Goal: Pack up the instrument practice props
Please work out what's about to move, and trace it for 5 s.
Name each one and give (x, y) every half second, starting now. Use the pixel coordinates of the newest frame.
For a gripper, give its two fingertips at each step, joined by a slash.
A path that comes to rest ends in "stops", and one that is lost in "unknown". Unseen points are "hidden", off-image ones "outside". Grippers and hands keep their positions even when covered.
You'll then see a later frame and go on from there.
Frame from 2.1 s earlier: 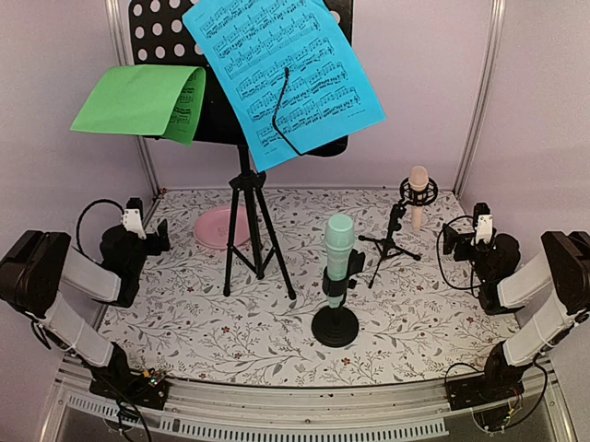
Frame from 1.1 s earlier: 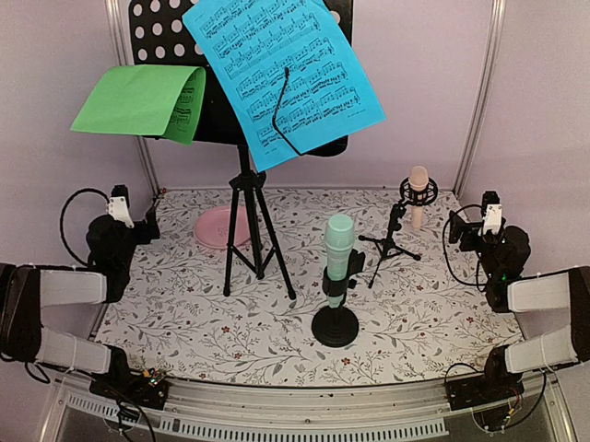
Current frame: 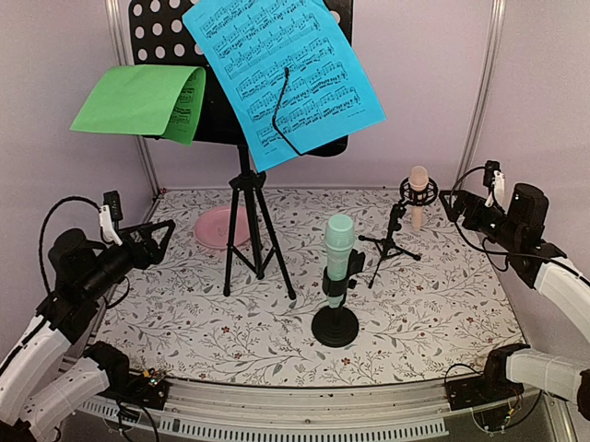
mint green microphone: (337, 260) (337, 260) (337, 260) (337, 260) (337, 260) (337, 259) (328, 259) (308, 259) (292, 258) (294, 267) (293, 269)
black round-base microphone stand: (337, 304) (337, 304) (337, 304) (337, 304) (337, 304) (337, 304) (332, 304) (320, 305) (314, 311) (313, 319) (313, 320)
robot's left gripper: (154, 226)/(174, 224) (225, 295)/(238, 315) (270, 329)/(288, 365) (299, 293)/(330, 328) (314, 268)/(355, 296) (322, 263)/(356, 284) (323, 270)/(343, 284) (304, 258)/(318, 275) (298, 267)/(303, 287) (302, 278)/(303, 299) (302, 279)/(303, 300)
robot's right gripper: (441, 194)/(464, 201) (409, 233)/(423, 231) (401, 262)/(410, 258) (389, 279)/(396, 273) (375, 283)/(384, 277) (371, 239)/(385, 235) (374, 258)/(385, 238) (372, 281)/(367, 248) (357, 298)/(349, 254) (337, 306)/(335, 261) (330, 305)/(328, 269)

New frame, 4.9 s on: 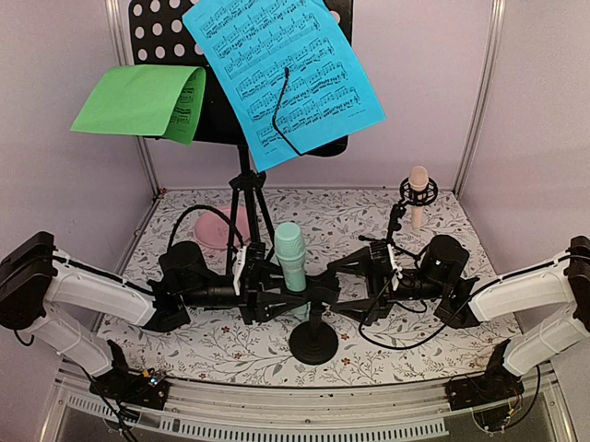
mint green microphone: (293, 269) (294, 268) (294, 273) (296, 285) (296, 290) (295, 288) (295, 286) (294, 284) (290, 265) (282, 240) (224, 200)
black round-base microphone stand: (313, 320) (313, 320) (314, 320) (314, 320) (314, 320) (314, 318) (313, 316) (312, 314) (309, 312) (308, 310) (307, 307)
robot's left gripper: (302, 279)/(303, 300) (303, 278)/(304, 299) (303, 273)/(305, 305) (303, 268)/(306, 308) (295, 252)/(299, 296) (299, 257)/(304, 286) (299, 251)/(306, 280) (305, 250)/(312, 268) (300, 231)/(308, 249) (291, 204)/(299, 224) (220, 146)/(224, 169)
robot's right gripper: (331, 307)/(329, 267) (328, 302)/(327, 276) (329, 303)/(327, 279) (329, 303)/(327, 279) (328, 302)/(326, 278) (327, 299)/(326, 276) (325, 296)/(324, 274) (324, 294)/(325, 272) (321, 291)/(322, 270) (320, 290)/(321, 269) (319, 287)/(320, 266)

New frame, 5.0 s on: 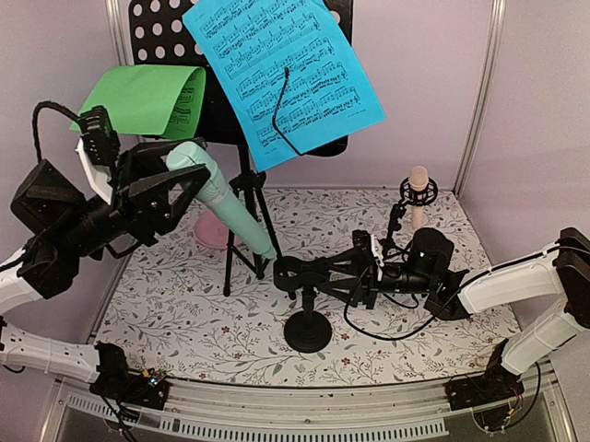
mint green microphone: (219, 197) (177, 206) (171, 228) (184, 261) (189, 279) (192, 292) stops
black round-base microphone stand: (307, 307) (306, 301) (313, 287) (324, 272) stops
robot's left gripper: (205, 144)/(208, 167) (149, 159)/(158, 168) (160, 195)/(178, 196) (177, 220)/(192, 221) (188, 239)/(201, 238) (190, 261)/(207, 261) (178, 238)/(207, 236) (164, 233)/(189, 235) (218, 265)/(234, 286) (259, 276)/(280, 306) (259, 276)/(283, 303)
robot's right gripper: (318, 286)/(321, 266) (318, 279)/(322, 260) (322, 267)/(330, 250) (335, 250)/(347, 237) (335, 247)/(347, 234) (332, 257)/(351, 237) (331, 262)/(352, 240) (368, 217)/(392, 197) (418, 200)/(445, 201) (404, 211)/(422, 216) (384, 223)/(402, 226)

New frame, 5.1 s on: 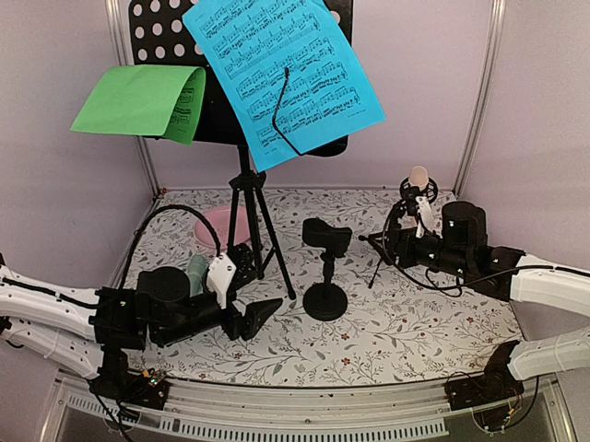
black round-base microphone stand: (326, 270) (326, 270) (325, 271) (366, 265) (415, 259) (455, 254) stops
pale pink microphone: (418, 195) (418, 195) (418, 195) (418, 195) (418, 195) (418, 195) (418, 195) (418, 195) (418, 195) (416, 195) (404, 194)
robot's left gripper: (258, 276)/(281, 303) (253, 276)/(276, 304) (253, 279)/(275, 307) (255, 279)/(277, 307) (261, 283)/(283, 311) (281, 283)/(304, 310) stops
robot's right gripper: (371, 237)/(391, 235) (332, 263)/(357, 238) (322, 250)/(334, 237) (355, 229)/(370, 219) (451, 203)/(469, 203) (461, 221)/(484, 226) (456, 196)/(492, 206) (397, 189)/(429, 193) (380, 207)/(410, 211) (384, 208)/(405, 211) (388, 207)/(397, 208)

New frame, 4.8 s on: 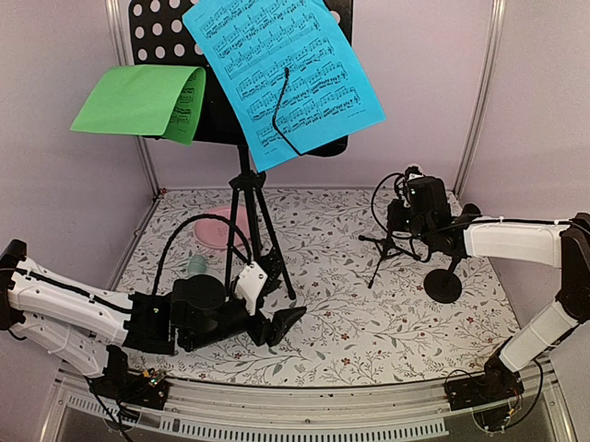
pale pink microphone: (414, 194) (390, 192) (357, 210) (335, 233) (324, 247) (317, 252) (300, 279) (299, 277) (303, 276) (309, 274) (312, 264)
small black tripod microphone stand with shock mount: (395, 229) (377, 233) (353, 258) (340, 282) (335, 296) (334, 300) (328, 314) stops
robot's left gripper: (281, 284)/(305, 310) (280, 284)/(304, 310) (271, 275)/(297, 301) (271, 256)/(298, 285) (283, 223)/(313, 266) (307, 216)/(338, 264) (304, 215)/(333, 253) (294, 235)/(321, 275) (301, 248)/(321, 276) (311, 250)/(327, 271) (311, 241)/(328, 264)
robot's right gripper: (391, 207)/(401, 209) (373, 213)/(383, 213) (353, 244)/(360, 240) (345, 271)/(349, 265) (340, 289)/(342, 281) (337, 290)/(339, 276) (336, 302)/(342, 280) (336, 298)/(343, 275) (336, 298)/(344, 275) (334, 299)/(343, 277) (329, 300)/(337, 278)

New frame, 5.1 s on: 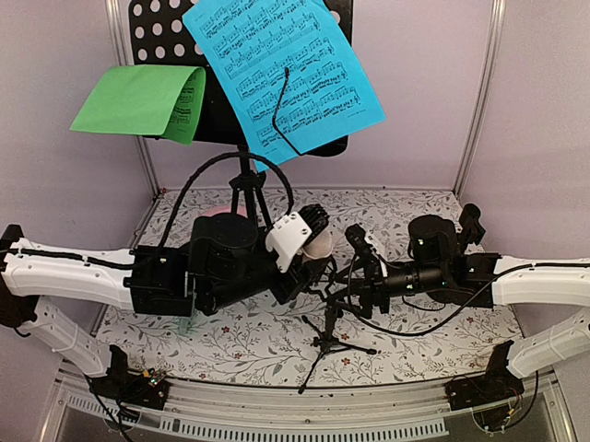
mint green microphone: (192, 293) (192, 293) (192, 293) (192, 293) (192, 293) (191, 293) (185, 292) (176, 292) (170, 292) stops
pale pink microphone: (313, 262) (316, 228) (265, 187) (223, 237) (199, 279) (201, 286) (198, 289) (203, 295) stops
robot's left gripper: (310, 238)/(327, 261) (313, 206)/(334, 229) (248, 152)/(270, 171) (209, 207)/(231, 220) (191, 250)/(212, 260) (196, 252)/(215, 258) (196, 252)/(215, 256) (200, 262)/(220, 265) (197, 258)/(221, 260) (175, 238)/(210, 238) (194, 268)/(230, 276)
robot's right gripper: (328, 299)/(336, 278) (327, 299)/(335, 278) (326, 299)/(335, 278) (326, 298)/(334, 277) (334, 296)/(343, 274) (334, 296)/(343, 274) (336, 293)/(346, 271) (337, 292)/(347, 269) (337, 292)/(347, 269) (344, 293)/(354, 265) (325, 324)/(344, 299)

